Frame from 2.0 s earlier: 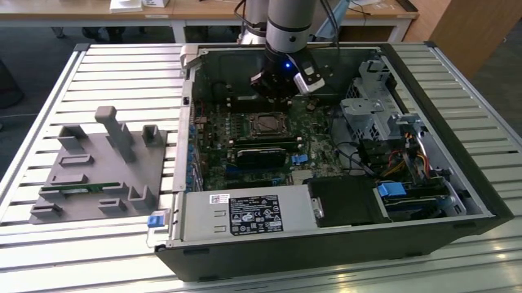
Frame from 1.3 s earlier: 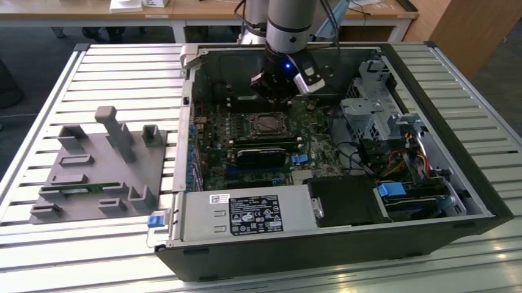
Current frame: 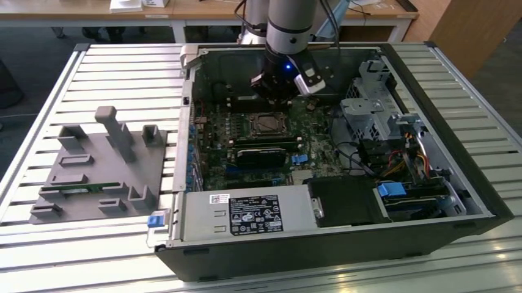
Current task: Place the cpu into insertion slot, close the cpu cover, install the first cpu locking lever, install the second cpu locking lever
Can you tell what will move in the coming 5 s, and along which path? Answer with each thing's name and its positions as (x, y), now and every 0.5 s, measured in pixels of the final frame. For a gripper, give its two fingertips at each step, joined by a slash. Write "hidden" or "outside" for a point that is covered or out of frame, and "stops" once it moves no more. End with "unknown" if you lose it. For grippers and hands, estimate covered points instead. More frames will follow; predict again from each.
gripper: (275, 113)/(275, 113) (276, 114)/(275, 114) (276, 115)/(276, 115) (276, 116)/(276, 116) (276, 115)/(276, 116) (277, 111)/(277, 111) (278, 113)/(277, 113) (279, 119)/(278, 119) (280, 124)/(279, 124) stops

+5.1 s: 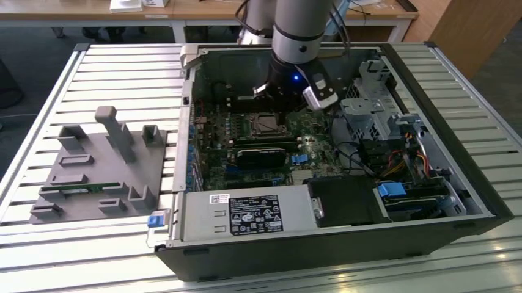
second metal cpu locking lever: (286, 128) (286, 128) (284, 127) (281, 127) (274, 129) (273, 130) (272, 130) (270, 131) stops
gripper: (280, 126)/(280, 126) (280, 126)/(280, 126) (280, 128)/(280, 128) (276, 130)/(276, 130) (268, 132)/(268, 132) (266, 133)/(266, 134) (265, 135)/(265, 135) (261, 136)/(261, 136) (260, 138)/(260, 138) stops

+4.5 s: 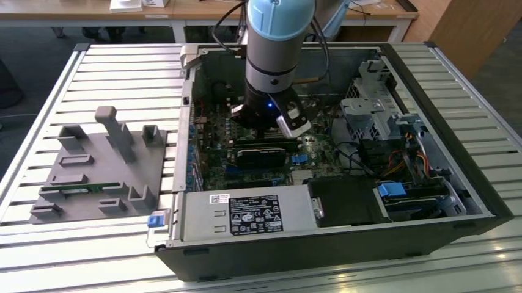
gripper: (260, 140)/(260, 140) (259, 141)/(259, 141) (257, 142)/(257, 142) (254, 141)/(254, 141) (253, 140)/(253, 140) (253, 140)/(253, 140) (253, 140)/(253, 140) (252, 140)/(251, 140) stops

